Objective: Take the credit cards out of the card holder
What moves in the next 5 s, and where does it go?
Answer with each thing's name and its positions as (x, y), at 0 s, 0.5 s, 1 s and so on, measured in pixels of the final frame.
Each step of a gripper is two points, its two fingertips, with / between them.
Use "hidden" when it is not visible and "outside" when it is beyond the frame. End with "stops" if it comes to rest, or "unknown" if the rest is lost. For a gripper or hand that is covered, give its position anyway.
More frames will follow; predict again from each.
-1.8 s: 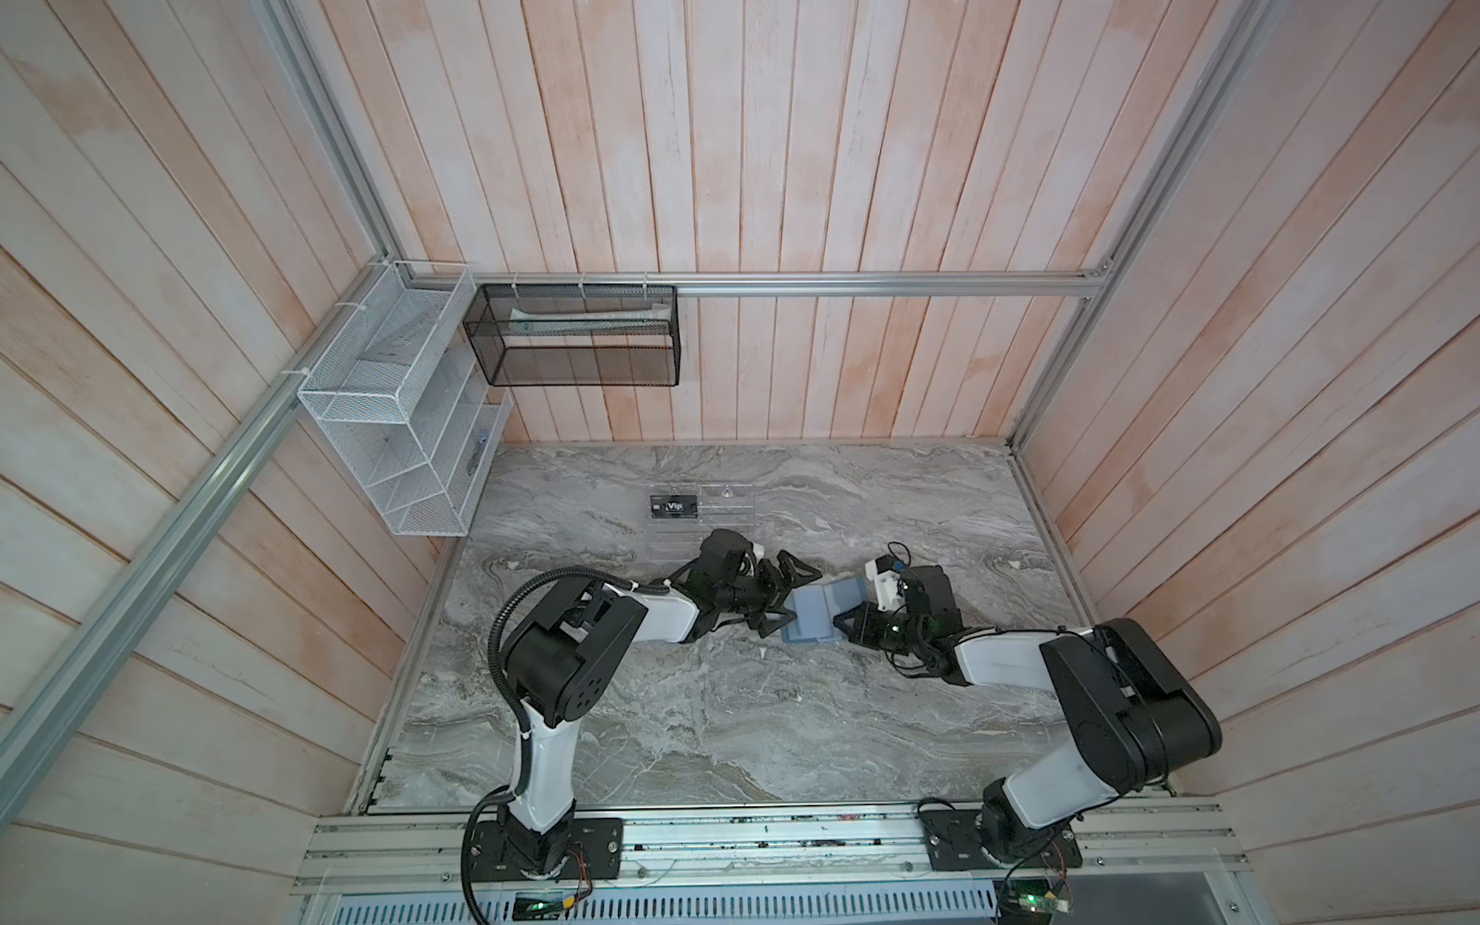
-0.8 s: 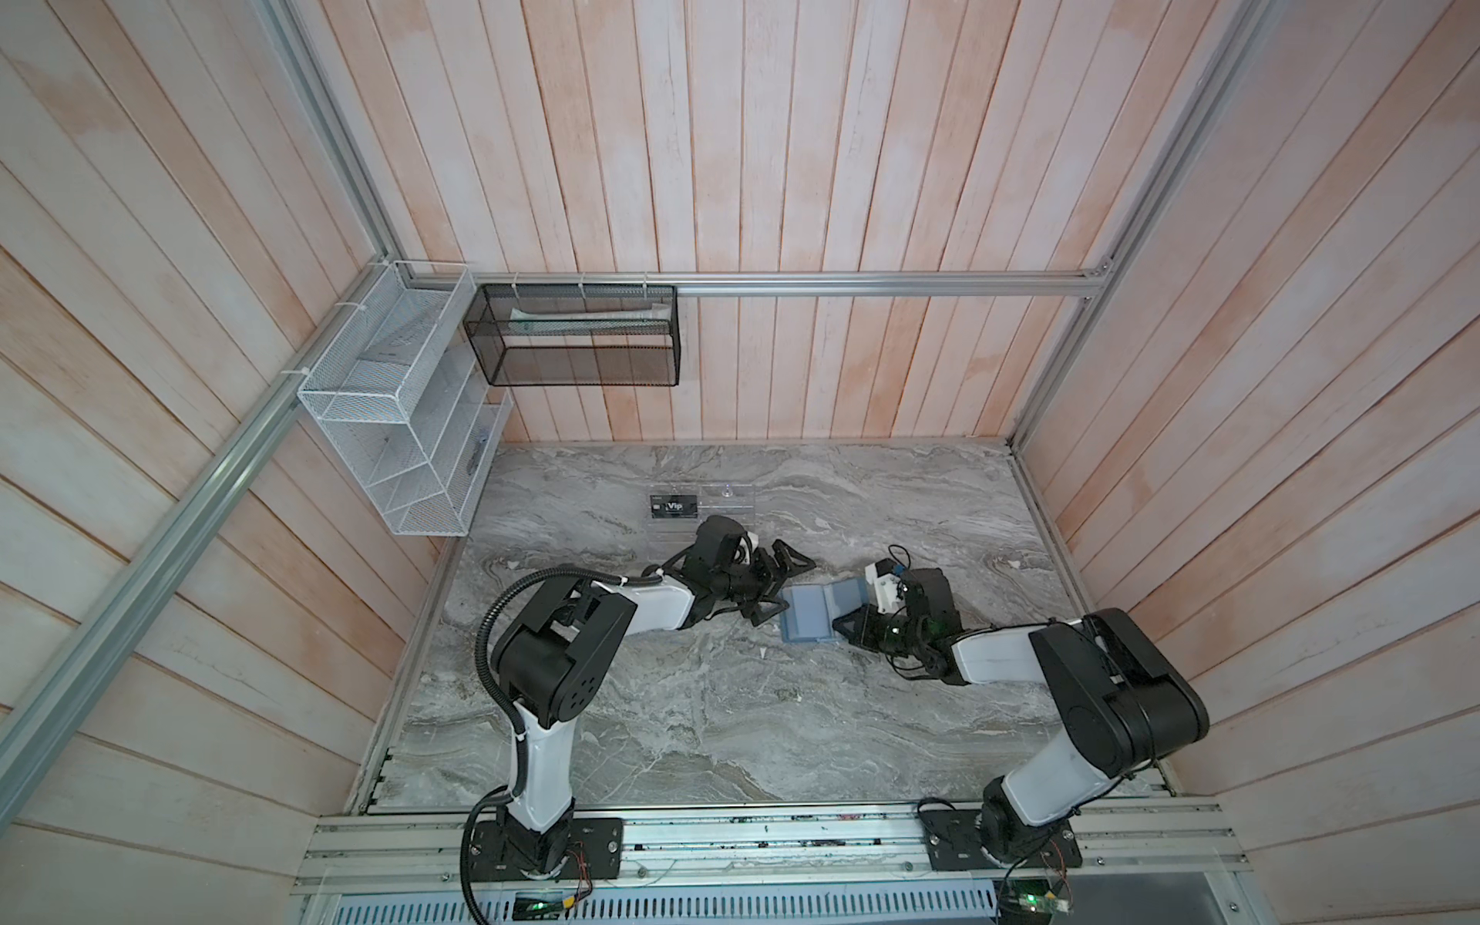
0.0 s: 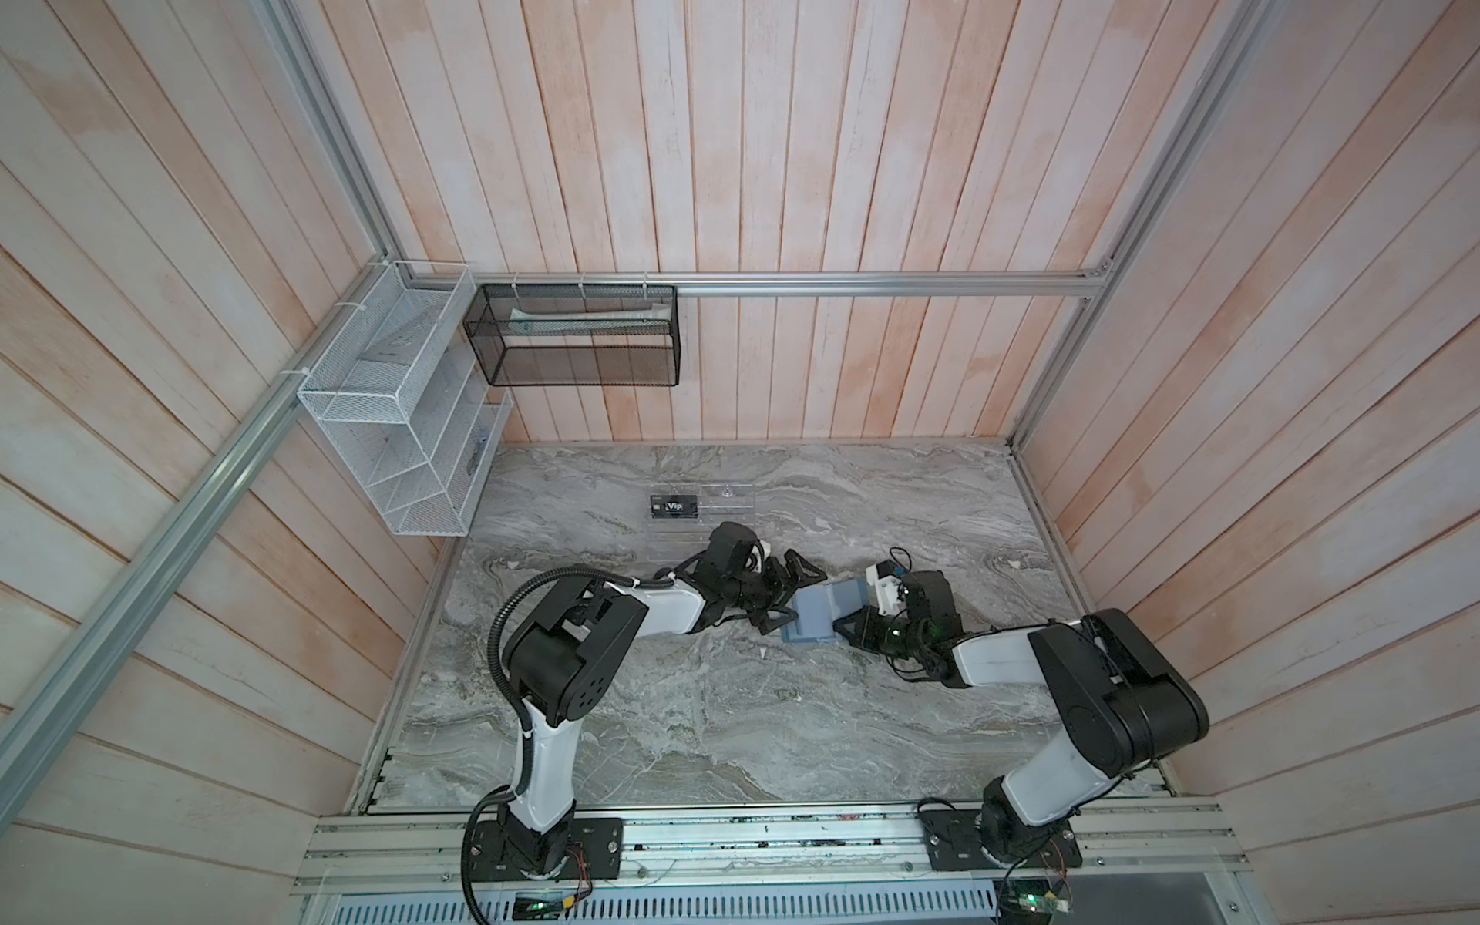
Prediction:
robot's left gripper: (798, 614)/(826, 578) (809, 612)/(838, 576) (818, 610)/(846, 574) (824, 612)/(853, 576) (826, 613)/(854, 576) (838, 599)/(865, 561) (848, 600)/(875, 563) (855, 595)/(881, 558) (791, 583)/(819, 548) (799, 606)/(829, 572) (798, 609)/(831, 578)
robot's right gripper: (835, 624)/(835, 625) (835, 624)/(836, 624) (843, 617)/(844, 618) (862, 619)/(862, 619) (853, 625)/(854, 625) (845, 622)/(846, 622) (864, 609)/(865, 609) (869, 625)/(870, 625) (846, 608)/(850, 609) (830, 607)/(853, 614) (830, 607)/(855, 615)

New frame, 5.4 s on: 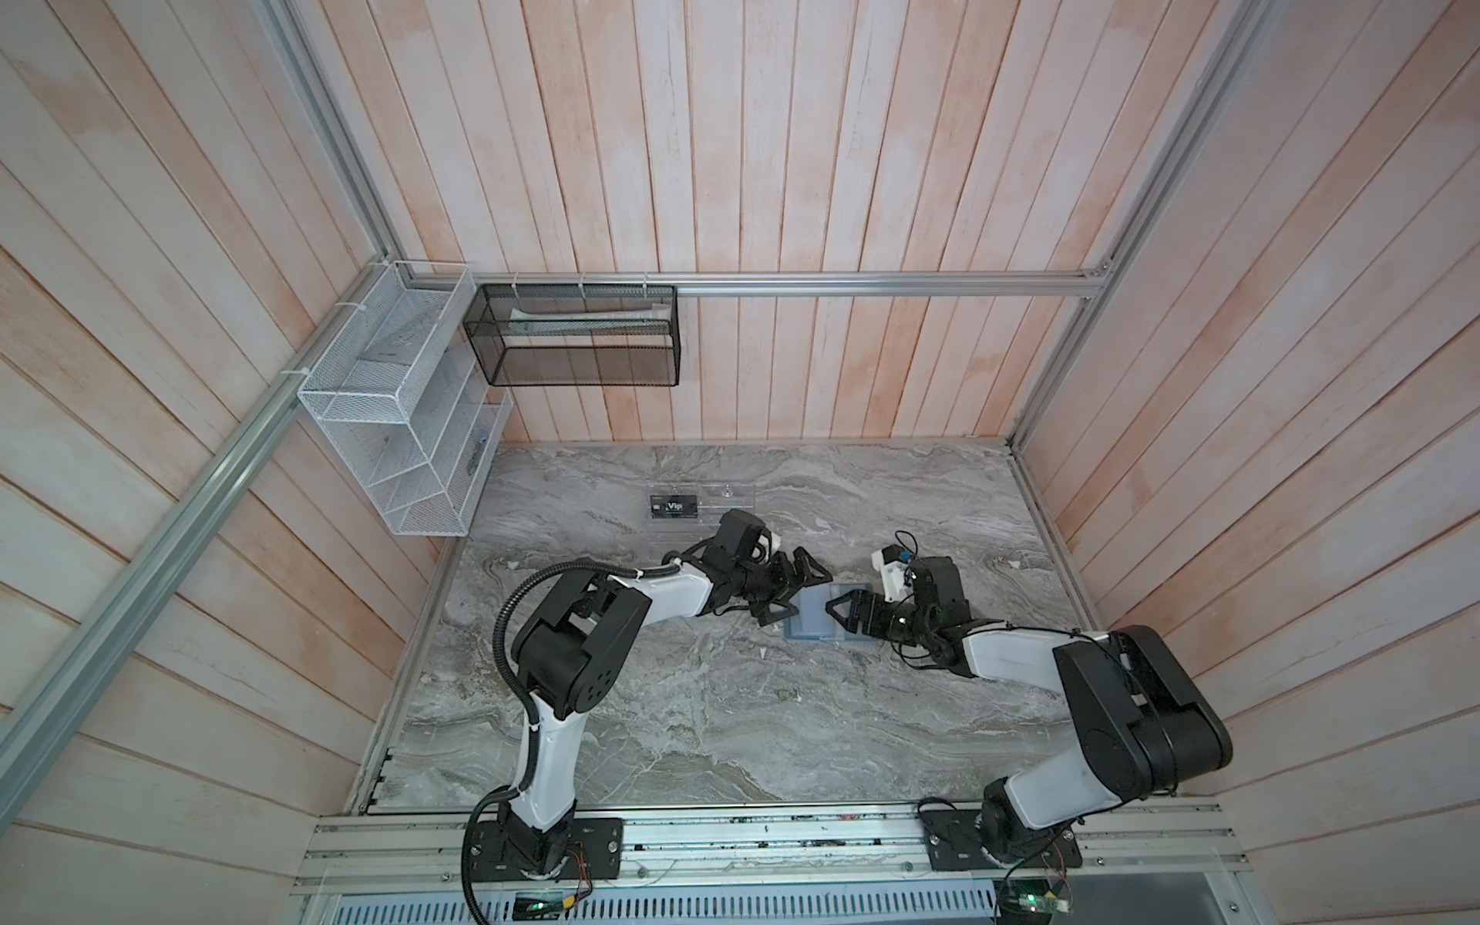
robot's left gripper: (798, 610)/(831, 579) (802, 608)/(834, 576) (809, 606)/(838, 572) (829, 616)/(857, 580) (832, 616)/(859, 579) (835, 611)/(861, 574) (844, 609)/(872, 572) (858, 606)/(886, 569) (873, 602)/(901, 565) (871, 605)/(898, 568) (864, 597)/(890, 559)
robot's right gripper: (829, 606)/(858, 614) (826, 605)/(853, 612) (826, 603)/(853, 609) (825, 602)/(852, 608) (827, 606)/(853, 613) (840, 618)/(868, 627) (861, 622)/(890, 634) (862, 626)/(890, 640) (867, 625)/(892, 638) (861, 635)/(891, 644) (853, 623)/(886, 631)

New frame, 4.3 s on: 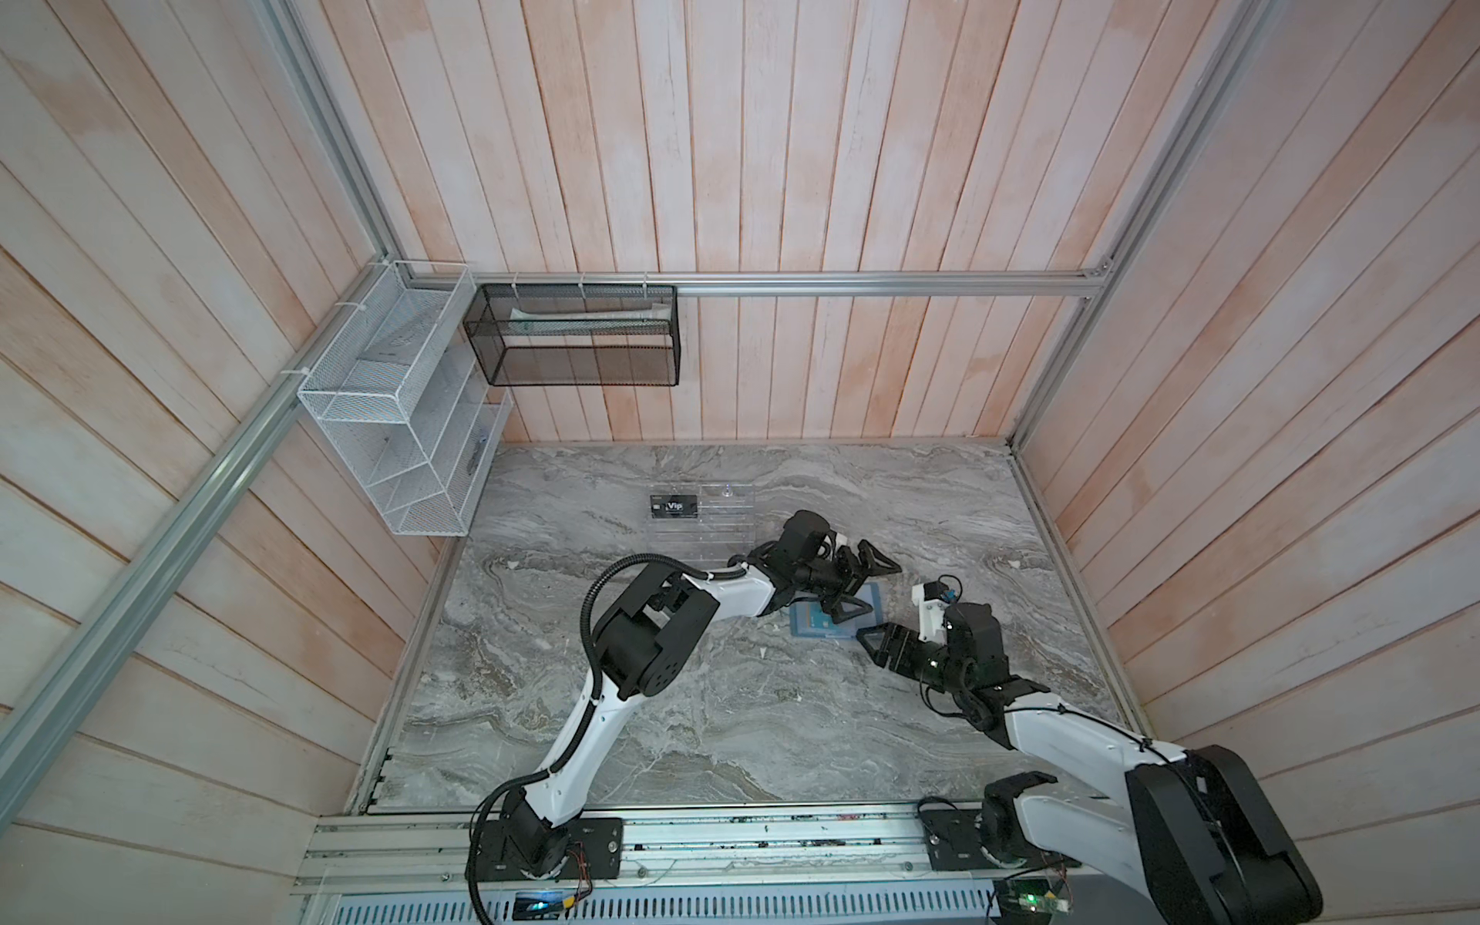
robot's left gripper: (872, 607)/(900, 570) (865, 599)/(891, 561) (861, 594)/(887, 556) (861, 592)/(887, 554) (856, 577)/(881, 539) (828, 554)/(853, 516) (800, 578)/(833, 545) (804, 591)/(838, 558) (809, 594)/(843, 562) (820, 597)/(854, 566) (833, 596)/(866, 564)
robot's right gripper: (860, 633)/(887, 644) (859, 622)/(891, 631) (847, 623)/(881, 630) (846, 613)/(881, 623) (848, 610)/(882, 620) (848, 605)/(882, 616) (848, 605)/(882, 616) (849, 605)/(882, 616) (849, 605)/(882, 616) (849, 605)/(881, 616) (851, 617)/(886, 629)

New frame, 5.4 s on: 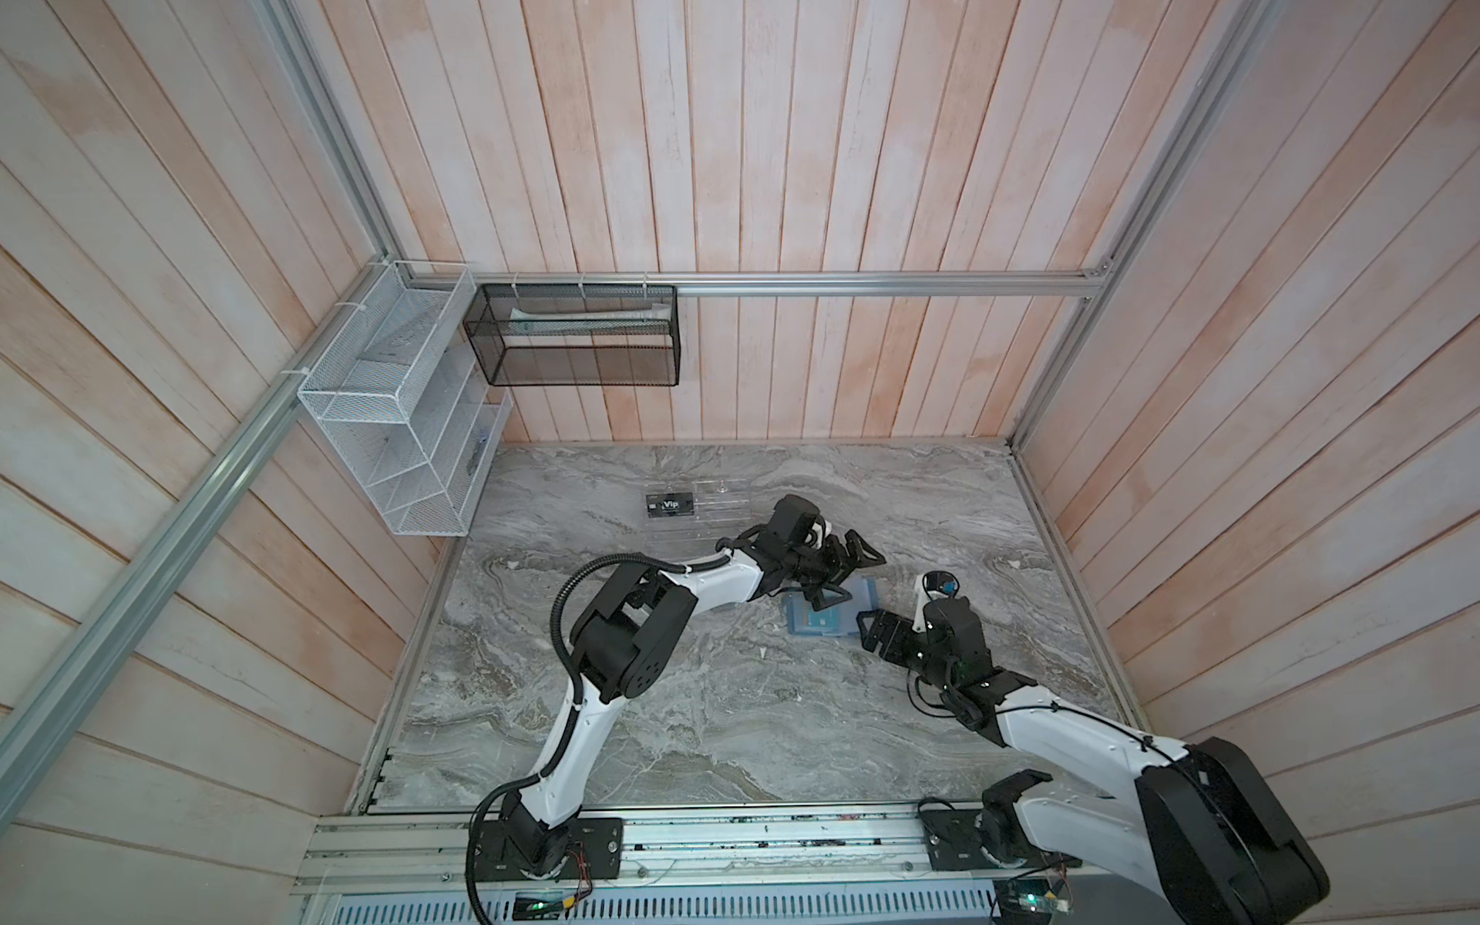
teal credit card: (814, 608) (814, 608) (814, 608) (814, 608) (816, 608) (817, 608) (819, 608) (824, 608) (830, 608) (841, 606) (850, 593)
robot's left gripper: (852, 594)/(885, 561) (848, 591)/(879, 557) (824, 589)/(854, 553) (803, 590)/(833, 555) (802, 593)/(830, 558) (800, 597)/(828, 563) (800, 597)/(827, 563) (799, 598)/(825, 564) (798, 599)/(824, 567) stops
robot's right gripper: (860, 616)/(901, 631) (854, 624)/(885, 634) (839, 607)/(859, 614) (828, 610)/(840, 616) (830, 607)/(840, 613) (829, 611)/(835, 616) (833, 613)/(834, 614) (835, 613)/(835, 614) (843, 616)/(843, 617) (854, 615)/(855, 616) (866, 603)/(866, 604)

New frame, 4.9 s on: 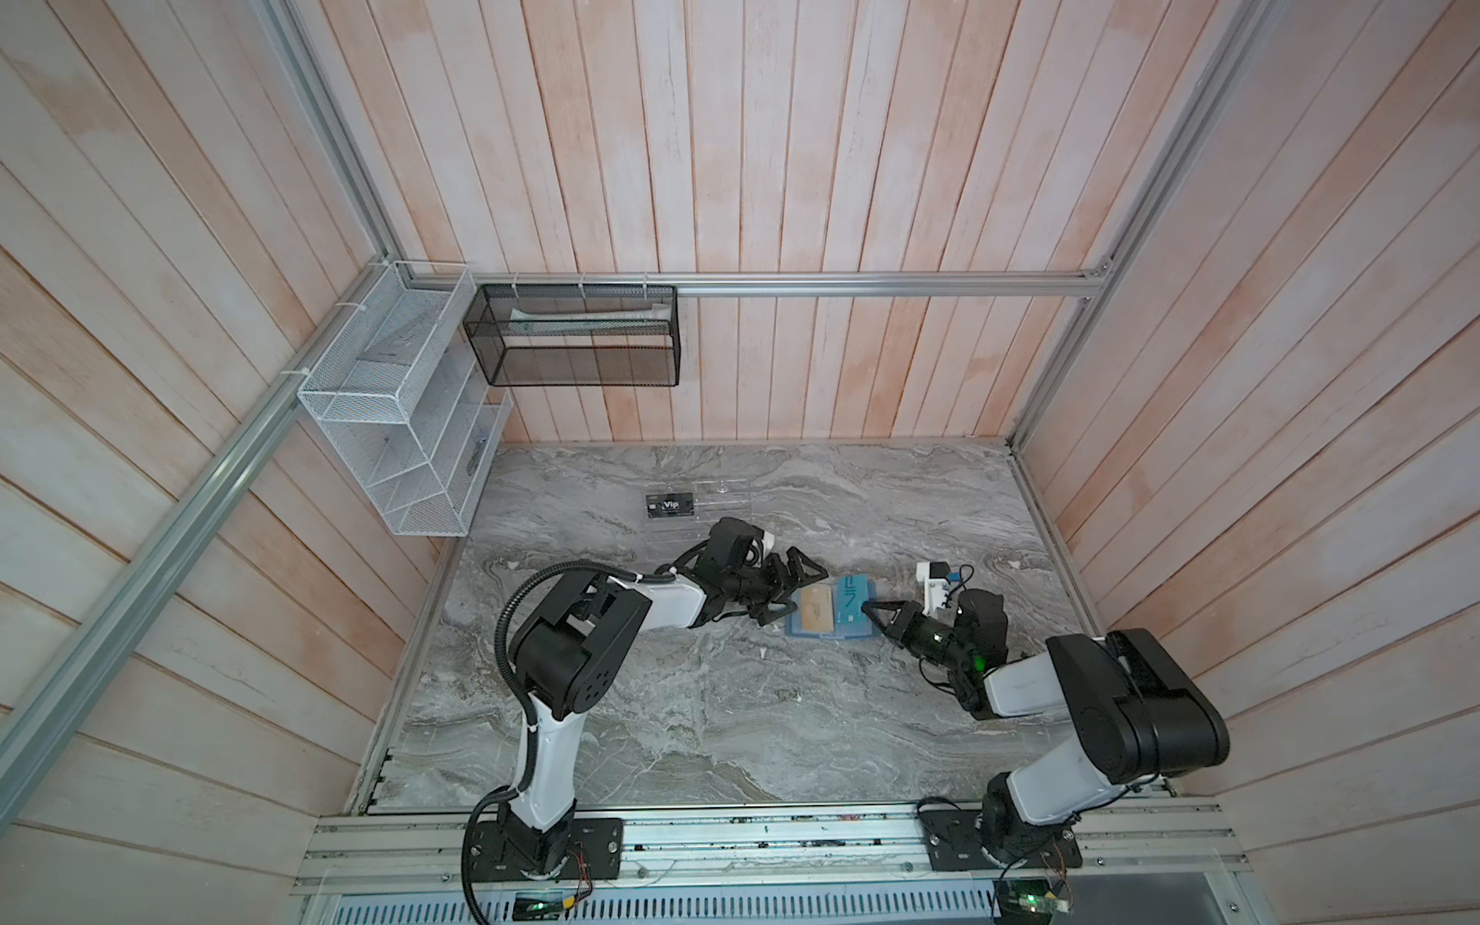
teal credit card: (849, 599) (856, 571) (852, 550) (849, 542) (847, 537) (845, 538) (835, 543) (795, 518) (734, 505) (686, 518) (672, 511)
robot's left gripper: (797, 605)/(827, 575) (804, 599)/(834, 572) (823, 569)/(842, 546) (830, 561)/(841, 548) (834, 554)/(836, 551) (834, 551)/(834, 551) (831, 557)/(832, 556) (793, 531)/(794, 531) (715, 513)/(716, 514) (666, 525)/(667, 526) (645, 505)/(645, 506)
robot's right gripper: (865, 605)/(865, 606) (869, 581)/(869, 582) (867, 557)/(867, 557) (860, 552)/(860, 553) (857, 547)/(857, 547) (855, 547)/(856, 548) (859, 542)/(863, 554) (860, 539)/(873, 555) (818, 535)/(844, 542) (764, 522)/(796, 522) (739, 524)/(773, 522)

